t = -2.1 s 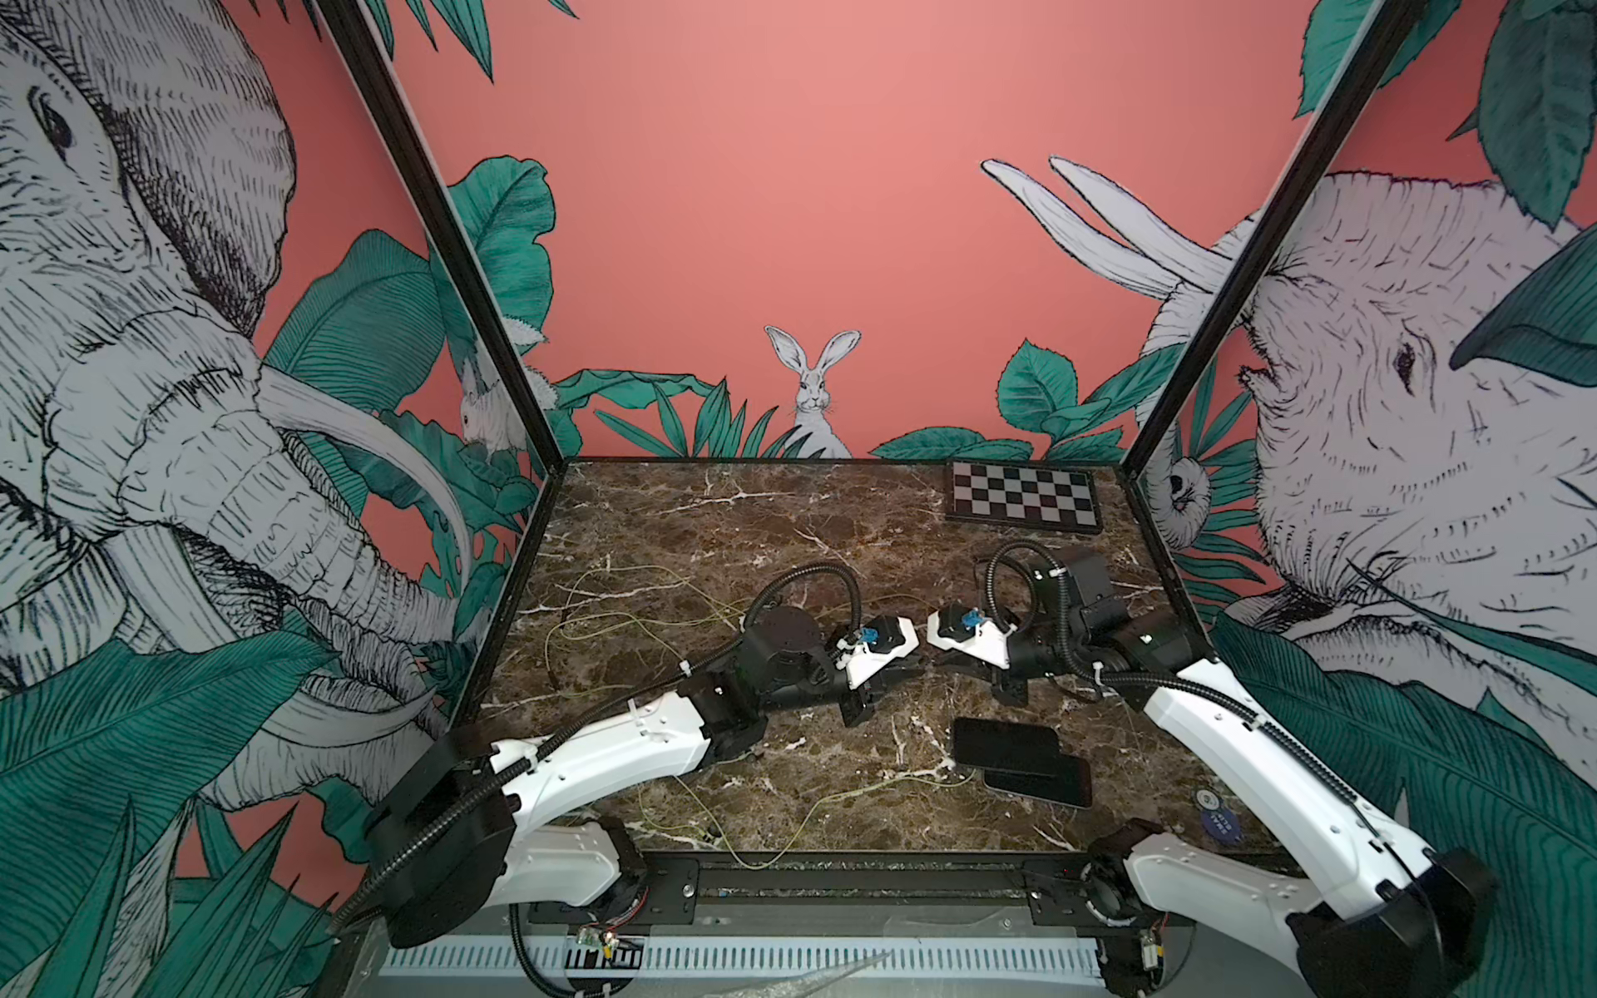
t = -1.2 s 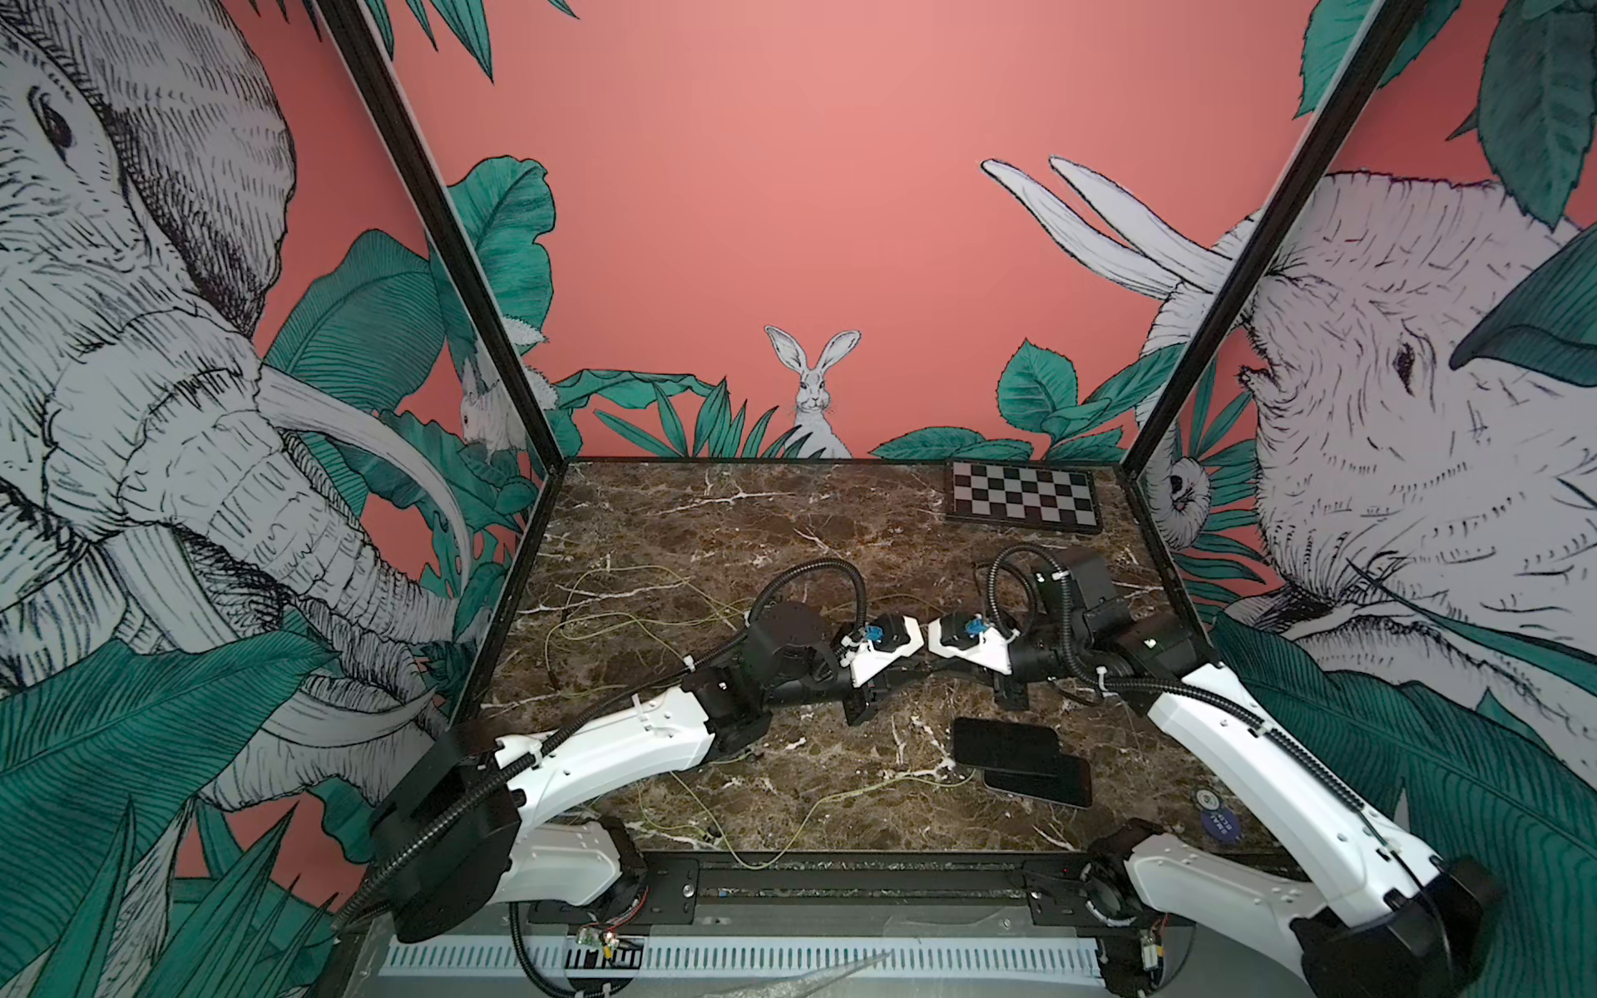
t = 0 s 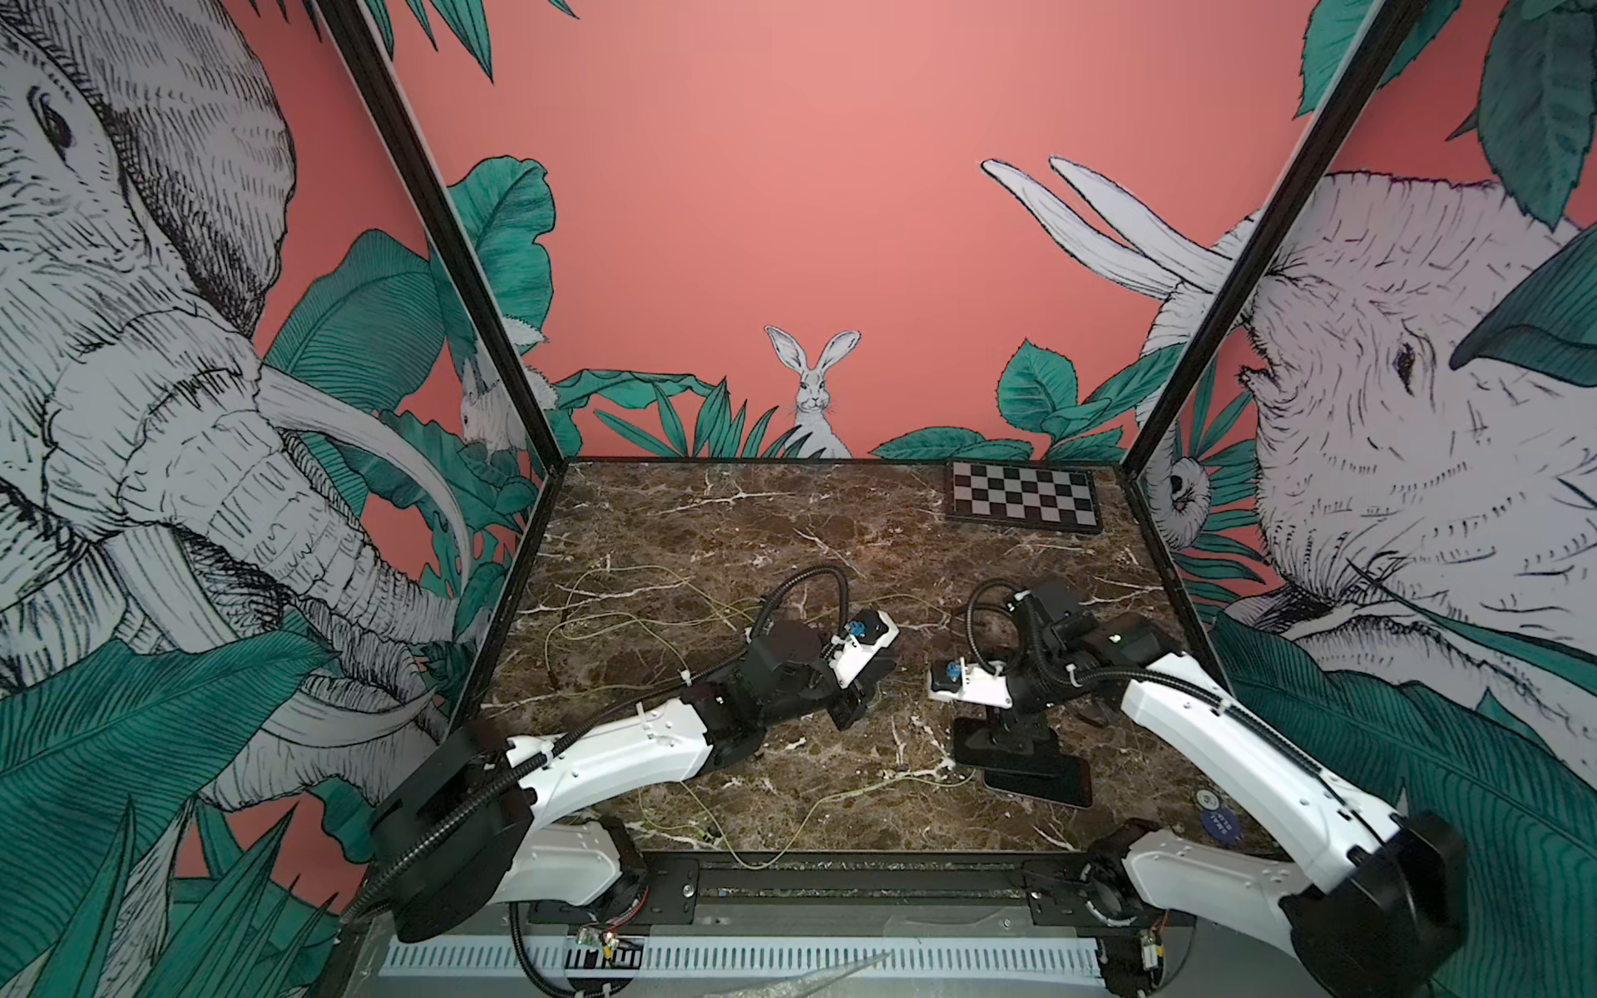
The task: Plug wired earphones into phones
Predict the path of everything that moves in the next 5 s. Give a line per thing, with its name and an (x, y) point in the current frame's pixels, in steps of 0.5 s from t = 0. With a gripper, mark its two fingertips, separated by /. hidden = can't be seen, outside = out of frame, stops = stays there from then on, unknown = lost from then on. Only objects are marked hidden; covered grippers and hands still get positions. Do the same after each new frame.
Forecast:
black smartphone: (1006, 744) (1006, 744) (1006, 744) (1006, 745) (1005, 744) (999, 732) (988, 714) (980, 703) stops
right gripper: (971, 716)/(966, 744) (986, 721)/(981, 756) (998, 724)/(993, 765) (1001, 725)/(996, 768) (1000, 724)/(995, 766) (996, 712)/(989, 753) (987, 695)/(978, 732) (980, 685)/(970, 720) stops

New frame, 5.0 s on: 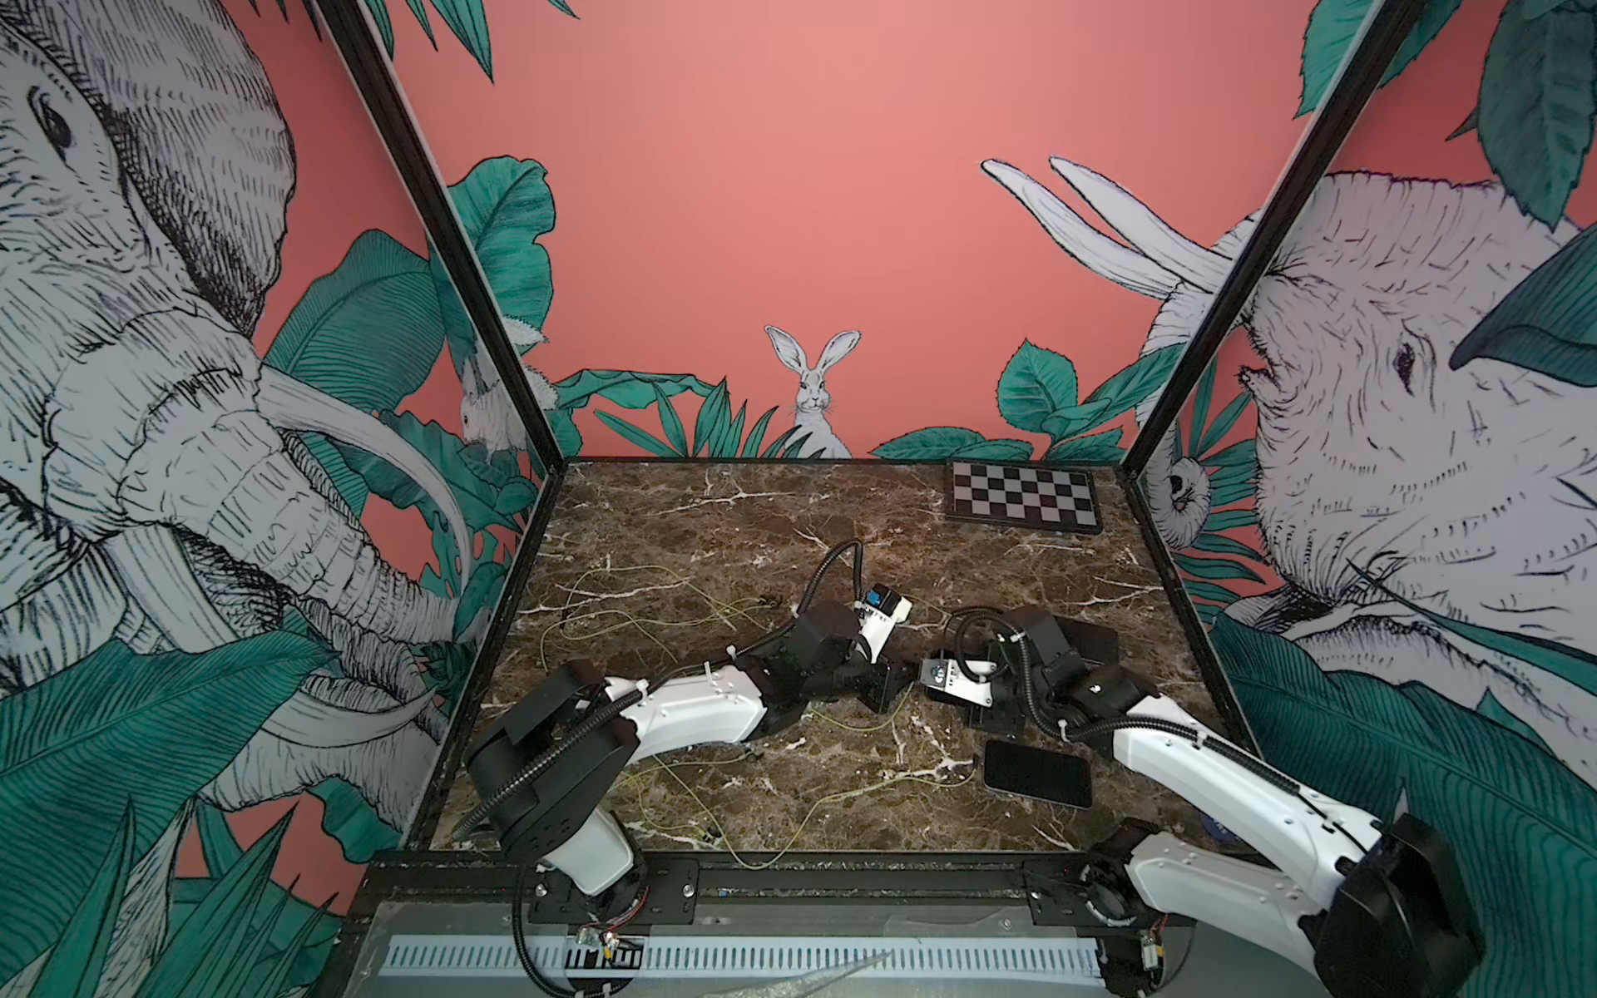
black smartphone: (978, 701) (978, 701) (978, 701) (978, 702) (980, 706) (983, 711) (983, 714) (993, 707) (1002, 700) (1012, 697) (1018, 699)
left gripper: (918, 669)/(916, 676) (918, 669)/(916, 676) (918, 669)/(916, 676) (918, 669)/(916, 676) (920, 670)/(917, 679) (926, 674)/(921, 686) (926, 674)/(921, 691) (903, 665)/(896, 682) (880, 656)/(871, 672) (864, 651)/(854, 666) (860, 651)/(850, 666)
right gripper: (978, 684)/(968, 719) (978, 684)/(968, 719) (978, 684)/(968, 719) (978, 685)/(968, 720) (980, 688)/(970, 723) (983, 694)/(973, 729) (983, 696)/(973, 731) (993, 688)/(984, 725) (1002, 681)/(994, 720) (1011, 675)/(1004, 717) (1013, 663)/(1004, 700)

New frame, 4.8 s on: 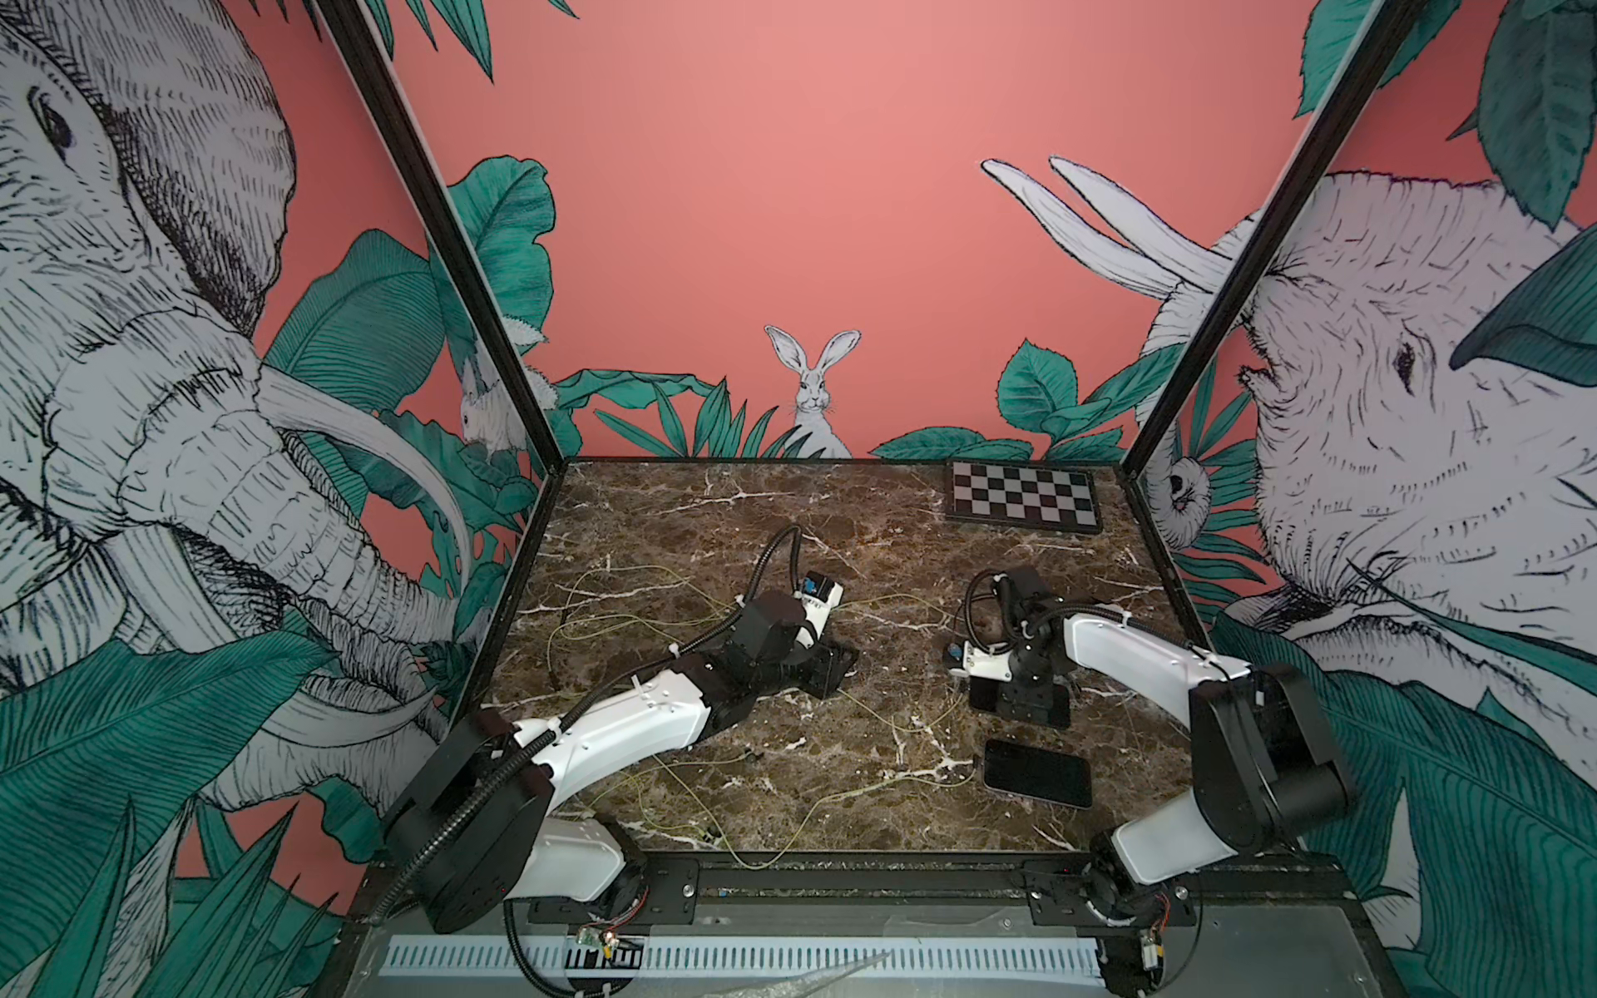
left gripper: (861, 651)/(851, 666) (858, 651)/(848, 666) (863, 651)/(853, 666) (863, 649)/(853, 664) (866, 642)/(858, 657) (889, 628)/(883, 643) (908, 623)/(905, 637) stops
right gripper: (1016, 674)/(1008, 719) (1008, 646)/(998, 671) (993, 626)/(986, 641) (986, 626)/(983, 634) (988, 622)/(986, 629) (964, 633)/(963, 641) (937, 640)/(937, 647) (920, 634)/(920, 642) stops

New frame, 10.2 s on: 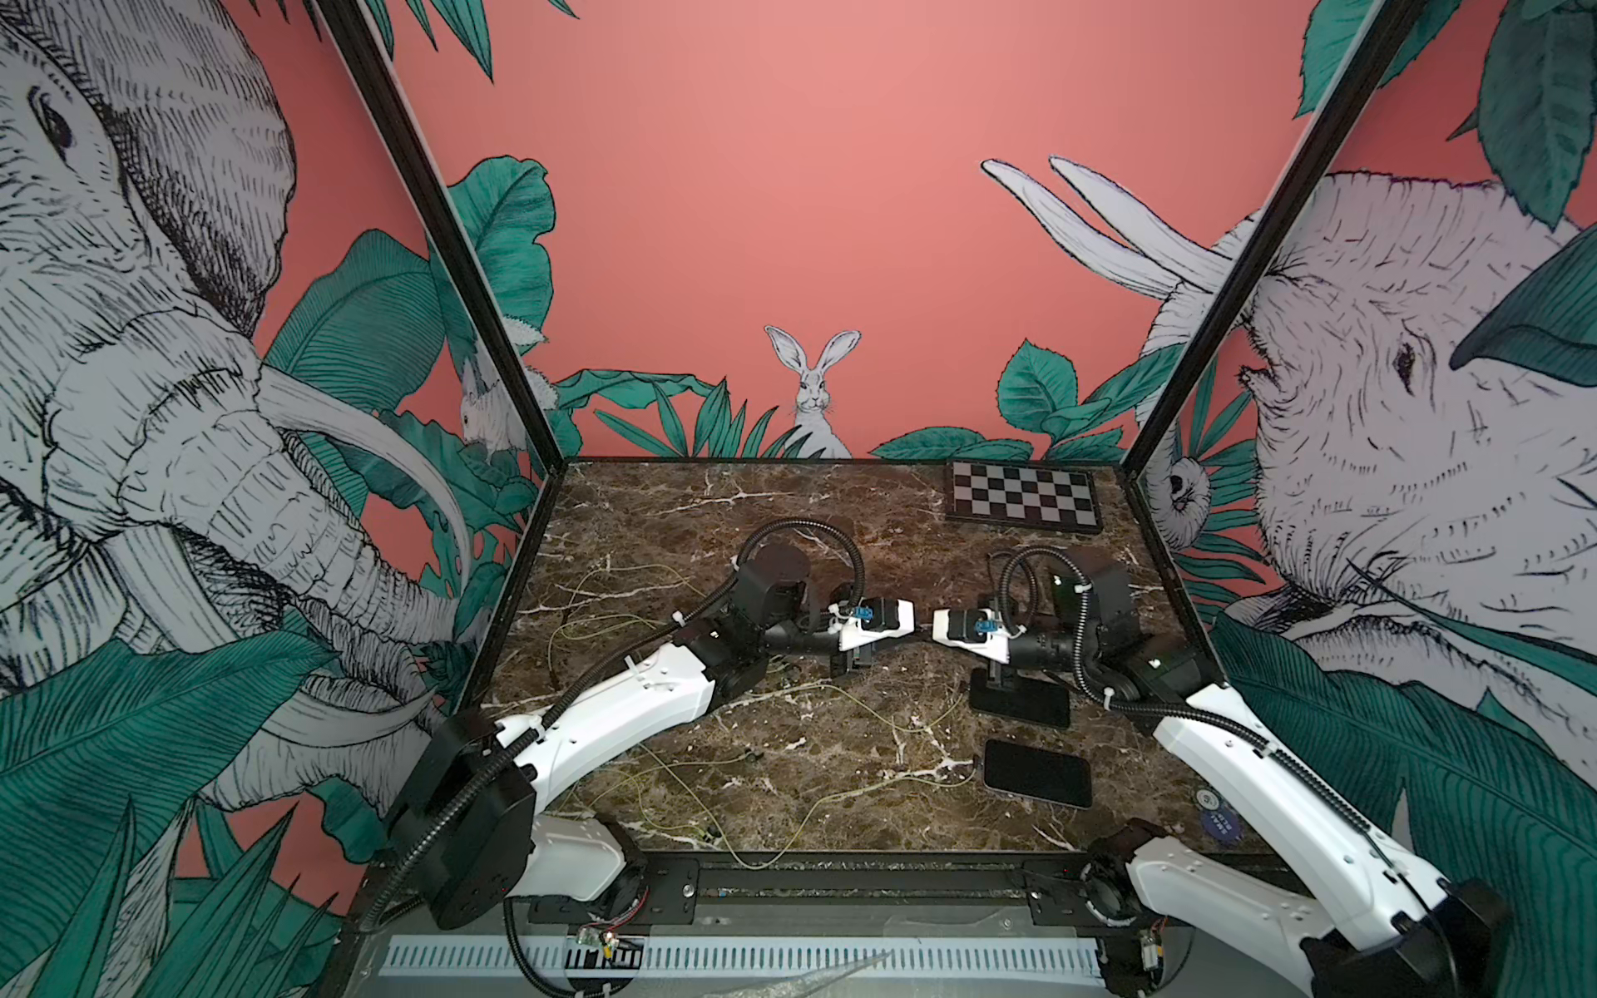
black smartphone: (1070, 636) (1070, 636) (1070, 636) (1070, 636) (1070, 636) (1070, 636) (1067, 637) (1057, 641) (1027, 625) (997, 628) (988, 625)
left gripper: (923, 631)/(923, 636) (923, 629)/(923, 634) (867, 577)/(867, 584) (871, 579)/(871, 586) (871, 579)/(871, 586) (871, 579)/(871, 586) (871, 579)/(871, 586) (871, 579)/(871, 586) (886, 578)/(886, 583) (929, 585)/(929, 590) (934, 580)/(934, 585)
right gripper: (926, 636)/(926, 644) (928, 641)/(928, 654) (1007, 633)/(999, 660) (1054, 618)/(1047, 654) (1066, 616)/(1061, 656) (1068, 616)/(1063, 656) (1064, 618)/(1059, 657) (1055, 621)/(1050, 661) (1030, 608)/(1019, 642) (1002, 613)/(989, 645) (993, 610)/(980, 643)

